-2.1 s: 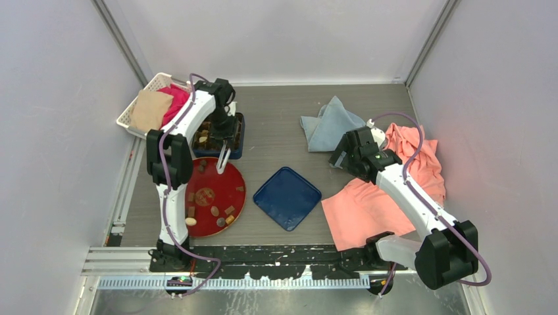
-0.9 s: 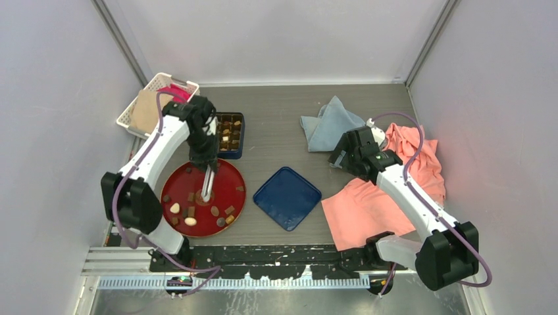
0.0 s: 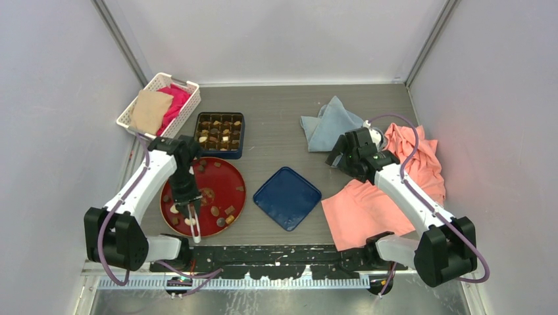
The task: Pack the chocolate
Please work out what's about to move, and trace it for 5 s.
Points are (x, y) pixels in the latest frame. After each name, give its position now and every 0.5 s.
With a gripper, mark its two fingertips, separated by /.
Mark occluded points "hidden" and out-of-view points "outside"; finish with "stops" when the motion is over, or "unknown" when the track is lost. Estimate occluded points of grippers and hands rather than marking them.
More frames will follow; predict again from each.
metal tongs: (192, 218) (191, 224) (191, 223) (190, 219) (199, 203) (209, 187) (221, 171) (228, 162) stops
robot's left gripper: (190, 217)/(197, 215) (187, 225)/(197, 222) (188, 224)/(199, 221) (188, 222)/(199, 218) (193, 217)/(201, 214) (202, 187)/(210, 185) (220, 168)/(227, 167) (227, 160)/(233, 159) stops

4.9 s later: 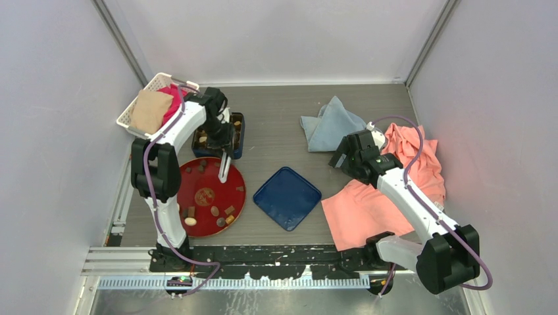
metal tongs: (228, 159) (228, 159) (206, 197) (197, 219) (203, 213) (208, 202) (207, 200) (208, 201) (206, 200) (205, 197) (202, 194)
robot's left gripper: (224, 159)/(232, 157) (225, 158)/(231, 158) (203, 196)/(210, 195) (193, 219)/(200, 218) (201, 212)/(208, 210) (208, 199)/(214, 197) (206, 199)/(212, 197) (205, 201)/(213, 198) (203, 200)/(213, 196) (202, 196)/(211, 192) (200, 194)/(207, 190)

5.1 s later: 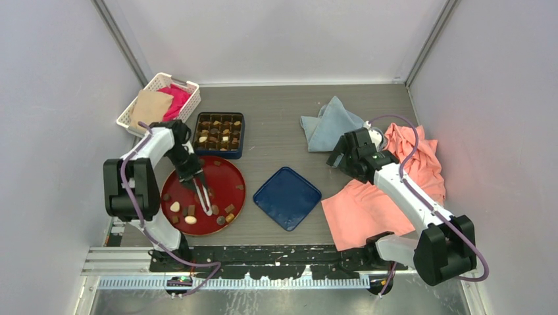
metal tongs: (201, 193) (218, 182) (226, 178) stops
robot's left gripper: (198, 192)/(206, 189) (211, 174)/(219, 172) (225, 174)/(233, 173) stops

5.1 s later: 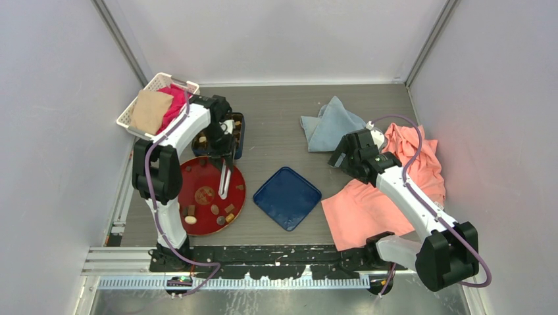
metal tongs: (227, 176) (227, 176) (227, 176) (227, 177) (231, 170) (236, 160) (253, 148) (282, 133) (289, 131) stops
robot's left gripper: (224, 172)/(231, 171) (224, 171)/(231, 171) (224, 172)/(231, 171) (224, 173)/(232, 172) (224, 173)/(233, 172) (228, 162)/(232, 162) (268, 137)/(272, 137) (284, 130)/(289, 128) (274, 114)/(295, 111) (230, 128)/(256, 129) (221, 149)/(248, 149)
robot's right gripper: (332, 162)/(354, 174) (333, 162)/(355, 174) (333, 162)/(355, 174) (333, 163)/(355, 175) (333, 163)/(355, 175) (333, 163)/(355, 175) (335, 164)/(357, 176) (340, 167)/(363, 179) (338, 164)/(361, 176) (306, 174)/(329, 179) (305, 185)/(322, 184)

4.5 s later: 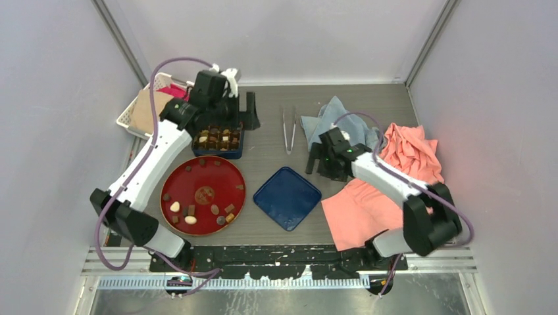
dark blue box lid: (287, 198) (287, 198) (287, 198) (292, 193) (292, 185) (293, 183) (291, 181) (289, 177) (284, 169) (276, 162) (272, 159)
robot's left gripper: (233, 122)/(259, 123) (221, 148)/(248, 149) (224, 151)/(250, 151) (226, 152)/(252, 153) (223, 153)/(248, 153) (226, 177)/(250, 175) (229, 177)/(253, 173) (235, 179)/(257, 176) (241, 185)/(259, 179) (244, 187)/(256, 177) (249, 185)/(257, 174)
robot's right gripper: (309, 172)/(332, 178) (304, 185)/(322, 184) (311, 185)/(318, 184) (321, 190)/(321, 190) (320, 186)/(320, 186) (319, 184)/(319, 184) (316, 186)/(316, 186) (317, 181)/(317, 181) (313, 174)/(313, 174) (306, 171)/(307, 171) (303, 168)/(303, 168)

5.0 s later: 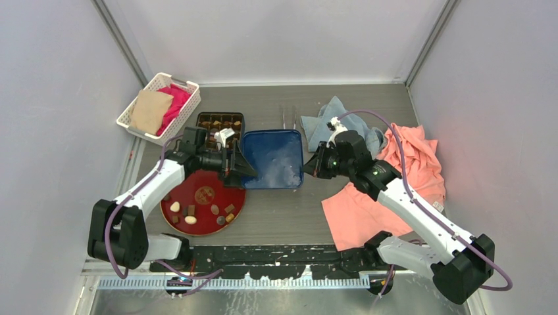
dark blue box lid: (272, 159) (266, 164) (261, 157) (226, 129) (215, 120) (230, 123) (240, 127) (240, 130) (237, 128) (232, 123) (226, 117)
robot's left gripper: (249, 185)/(257, 174) (252, 179)/(256, 172) (252, 163)/(253, 163) (223, 139)/(225, 139) (201, 126)/(203, 127) (216, 139)/(217, 140) (220, 138)/(221, 139) (224, 136)/(225, 138) (222, 130)/(229, 140) (213, 133)/(232, 158) (181, 133)/(210, 142)
robot's right gripper: (303, 168)/(303, 168) (296, 172)/(296, 172) (285, 174)/(299, 176) (306, 152)/(326, 155) (301, 147)/(322, 152) (281, 129)/(298, 137) (257, 103)/(267, 123) (247, 107)/(253, 126) (248, 118)/(249, 121) (255, 108)/(256, 111) (249, 106)/(251, 107)

